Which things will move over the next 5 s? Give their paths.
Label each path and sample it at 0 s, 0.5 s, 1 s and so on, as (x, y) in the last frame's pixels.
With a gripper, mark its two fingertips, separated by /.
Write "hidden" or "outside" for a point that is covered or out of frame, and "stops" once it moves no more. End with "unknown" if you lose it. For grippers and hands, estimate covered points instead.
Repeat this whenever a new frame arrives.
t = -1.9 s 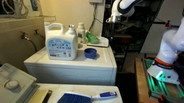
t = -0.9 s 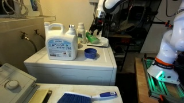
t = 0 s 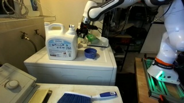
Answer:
gripper: (83, 38)/(77, 39) (78, 39)/(73, 40) (75, 41)/(71, 42) (72, 42)/(72, 42) (70, 37)/(70, 38) (69, 31)/(69, 31) (70, 30)/(70, 30) (71, 32)/(68, 32) (73, 33)/(66, 32) (80, 36)/(73, 36) (84, 41)/(77, 41)

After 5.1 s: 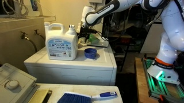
beige bowl: (75, 44) (75, 44) (76, 45) (80, 45) (84, 45) (88, 46) stops
gripper: (85, 42)/(78, 42) (84, 45)/(79, 44) (83, 45)/(82, 45) (85, 44)/(84, 44) (90, 44)/(90, 44) (94, 43)/(93, 44) (97, 45)/(94, 45) (97, 45)/(92, 46) (96, 47)/(94, 47) (94, 46)/(94, 46) (94, 44)/(93, 44)

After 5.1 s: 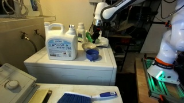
beige bowl: (89, 47) (89, 47) (89, 47) (89, 47) (87, 47) (86, 46) (87, 45) (88, 45) (89, 44) (89, 44) (89, 42)
gripper: (94, 43)/(93, 43) (94, 41)/(92, 42) (92, 42)/(89, 44) (89, 45)/(87, 47) (88, 46)/(87, 47) (87, 45)/(87, 45) (89, 44)/(89, 44) (90, 42)/(89, 42) (90, 42)/(89, 43) (89, 41)/(89, 41) (88, 38)/(88, 38)

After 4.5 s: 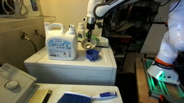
beige bowl: (89, 44) (89, 42) (90, 41) (90, 41) (90, 42) stops
small black-rimmed disc: (88, 46) (89, 45) (89, 44) (89, 45) (90, 45) (91, 46) stops
gripper: (89, 41)/(89, 41) (88, 38)/(88, 39) (88, 35)/(88, 36) (88, 37)/(88, 38) (88, 36)/(88, 37) (89, 35)/(89, 36) (89, 34)/(89, 35) (89, 34)/(89, 35) (88, 34)/(89, 34) stops

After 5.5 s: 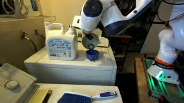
beige bowl: (90, 41) (91, 42) (91, 41) (91, 40) (91, 39) (92, 37) (92, 39) (92, 43) (91, 45) (92, 45) (93, 46)
small black-rimmed disc: (91, 47) (91, 48) (92, 53) (92, 55) stops
gripper: (85, 34)/(86, 35) (85, 35)/(86, 36) (85, 34)/(85, 34) (85, 33)/(85, 34) (87, 31)/(87, 32) (89, 31)/(89, 32) (92, 34)/(92, 35) (92, 39)/(92, 39) (94, 43)/(93, 43) (96, 42)/(94, 43) (99, 39)/(95, 41)

